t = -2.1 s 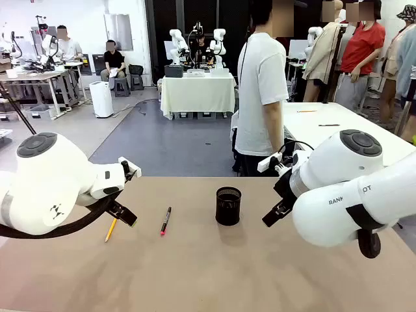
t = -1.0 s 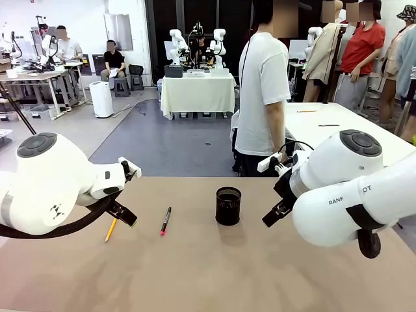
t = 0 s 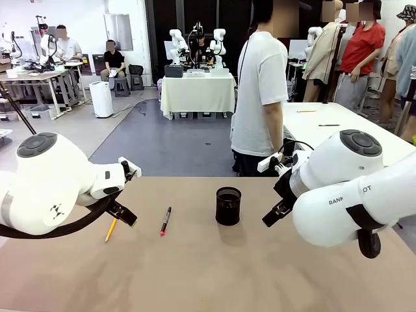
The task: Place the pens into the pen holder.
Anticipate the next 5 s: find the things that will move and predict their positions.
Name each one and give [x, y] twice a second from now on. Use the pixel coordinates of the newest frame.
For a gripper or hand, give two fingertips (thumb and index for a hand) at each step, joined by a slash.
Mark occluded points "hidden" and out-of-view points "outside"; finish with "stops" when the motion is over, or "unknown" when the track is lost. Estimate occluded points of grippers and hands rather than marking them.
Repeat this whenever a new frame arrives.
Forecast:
robot's left gripper: [133, 225]/[112, 211] [142, 224]/[124, 208] [152, 208]/[139, 187] [152, 210]/[140, 189] [151, 216]/[139, 195] [135, 203]/[127, 185] [103, 166]/[94, 147] [75, 155]/[67, 137] [69, 137]/[62, 120] [73, 120]/[64, 106] [73, 120]/[63, 106]
robot's right gripper: [286, 209]/[265, 224] [273, 217]/[254, 232] [273, 201]/[258, 213] [274, 193]/[260, 205] [275, 194]/[262, 206] [281, 174]/[272, 185] [305, 136]/[302, 145] [337, 106]/[337, 115] [357, 112]/[358, 119] [358, 117]/[360, 125] [358, 118]/[360, 126]

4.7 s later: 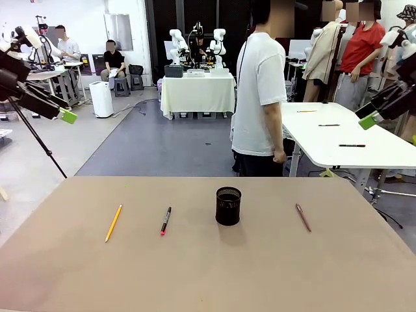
yellow pencil: [307, 111] [307, 111] [307, 111] [307, 111] [306, 111] [307, 106] [305, 98] [298, 99] [299, 100] [298, 103] [297, 106]
brown pen: [329, 125] [329, 125] [329, 125] [329, 125] [329, 125] [329, 125] [329, 125] [329, 125] [329, 125] [320, 115] [312, 107]
hand on the left: [286, 159]/[282, 162] [286, 160]/[282, 164] [286, 161]/[282, 165] [285, 162]/[281, 167] [281, 164]/[277, 168] [284, 152]/[279, 157] [306, 107]/[304, 114] [304, 97]/[304, 101] [304, 97]/[305, 101] [309, 102]/[311, 105] [312, 106]/[315, 109]
hand on the right: outside outside outside [296, 105]/[300, 106] [299, 109]/[303, 109] [303, 106]/[306, 107] [302, 99]/[304, 101] [299, 97]/[302, 99] [304, 114]/[309, 113] [306, 110]/[309, 110] [305, 106]/[308, 108]
robot's left gripper: [74, 120]/[65, 106] [73, 120]/[63, 105] [73, 119]/[63, 105] [73, 119]/[63, 105] [97, 140]/[82, 128] [139, 167]/[118, 160] [147, 175]/[125, 168] [149, 176]/[127, 169] [170, 194]/[147, 188] [173, 204]/[150, 198] [177, 207]/[152, 205]

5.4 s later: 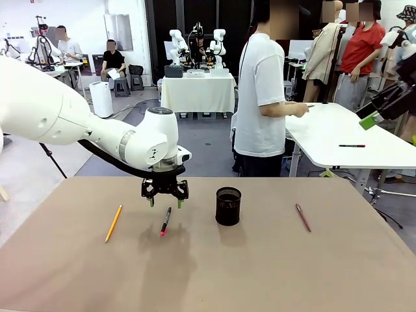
red and black marker: [166, 221] [166, 221] [166, 221] [168, 220] [170, 212] [170, 193] [170, 176] [169, 176] [145, 163] [121, 150] [103, 141]
yellow pencil: [296, 106] [294, 105] hidden [296, 99] [295, 100] [284, 108] [271, 119] [262, 131] [265, 134] [267, 138] [264, 139]
brown pen: [305, 107] [299, 105] hidden [296, 99] [295, 101] [283, 109] [266, 118] [236, 124] [232, 156] [229, 188] [227, 207]
red and black marker: [352, 146] [352, 146] [352, 143] [293, 104] [295, 103] [283, 111] [269, 121] [262, 132] [265, 135] [268, 138] [265, 139]
hand on the left: [307, 107]/[308, 111] [340, 133]/[344, 132] [346, 144]/[350, 143] [296, 105]/[297, 109] [301, 105]/[302, 110] [289, 110]/[290, 114] [268, 114]/[269, 119] [233, 117]/[235, 123] [224, 133]/[232, 134] [216, 148]/[229, 146] [226, 147]/[236, 146]
hand on the right: [298, 104]/[302, 107] [295, 106]/[298, 109] [286, 111]/[288, 113] [296, 97]/[298, 101] [295, 99]/[298, 102] [284, 104]/[288, 110] [271, 113]/[275, 120] [261, 128]/[259, 134] [265, 131]/[262, 137] [268, 134]/[264, 139] [265, 135]/[260, 141]
robot's left gripper: [179, 208]/[154, 206] [180, 215]/[156, 213] [177, 217]/[162, 216] [171, 217]/[168, 217] [174, 212]/[171, 212] [176, 190]/[173, 190] [176, 167]/[175, 167] [175, 168]/[173, 168] [167, 161]/[165, 161] [136, 138]/[136, 137] [102, 132]/[102, 131]

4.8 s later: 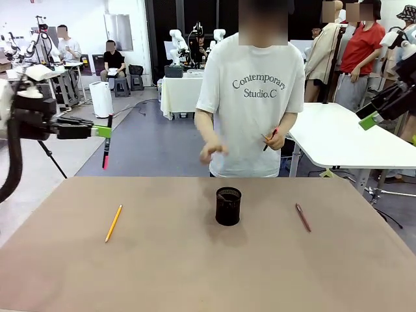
red and black marker: [107, 142] [97, 139] [97, 139] [97, 139] [97, 139] [97, 139] [97, 139] [97, 139] [97, 139] [118, 144] [152, 153]
yellow pencil: [269, 140] [255, 138] [231, 148] [220, 195] [226, 205] stops
red and black marker: [270, 140] [257, 138] [266, 147] [270, 146] [260, 149] [242, 165] [223, 182] [225, 200] [228, 207] stops
hand on the left: [211, 158]/[228, 153] [248, 131]/[250, 136] [223, 136]/[222, 140] [212, 166]/[214, 167] [215, 162]/[221, 158] [216, 167]/[219, 168] [217, 172]/[217, 178] [223, 161]/[228, 164] [225, 158]/[229, 160] outside outside
hand on the right: [270, 135]/[265, 141] [257, 135]/[252, 141] [267, 141]/[266, 155] [269, 141]/[265, 151] [266, 142]/[263, 149] [269, 150]/[268, 156] [272, 158]/[273, 163] [283, 163]/[285, 168] [288, 171]/[291, 175] outside outside
robot's left gripper: [112, 133]/[113, 132] [99, 131]/[99, 129] [99, 131]/[100, 130] [99, 131]/[100, 130] [99, 131]/[100, 130] [99, 131]/[100, 130] [99, 131]/[100, 130] [99, 131]/[100, 130] [99, 131]/[100, 130] [99, 131]/[100, 130] [136, 140]/[135, 138]

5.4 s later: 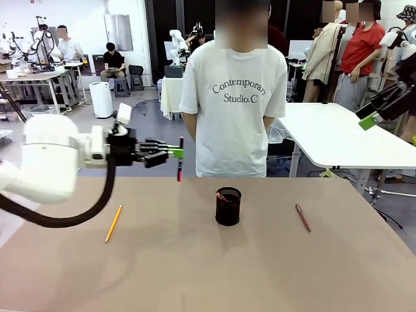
red and black marker: [180, 159] [198, 161] [209, 163] [215, 165] [228, 169] [232, 178] [232, 193] [228, 206] stops
robot's left gripper: [183, 153]/[182, 151] [211, 156]/[211, 154] [211, 156]/[211, 154] [217, 160]/[216, 158] [230, 165]/[230, 163] [237, 179]/[237, 177] [238, 183]/[237, 177] [237, 185]/[236, 171] [235, 186]/[234, 169] [232, 187]/[231, 169] [216, 176]/[215, 158]

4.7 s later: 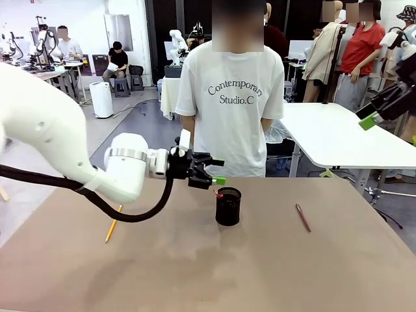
robot's left gripper: [226, 182]/[225, 164] [207, 172]/[204, 155] [175, 162]/[171, 146] [132, 176]/[121, 160] [123, 182]/[108, 168] [123, 185]/[108, 171] [115, 192]/[98, 179] [107, 204]/[86, 194] [106, 207]/[84, 199] [118, 204]/[93, 202] [126, 204]/[100, 202]

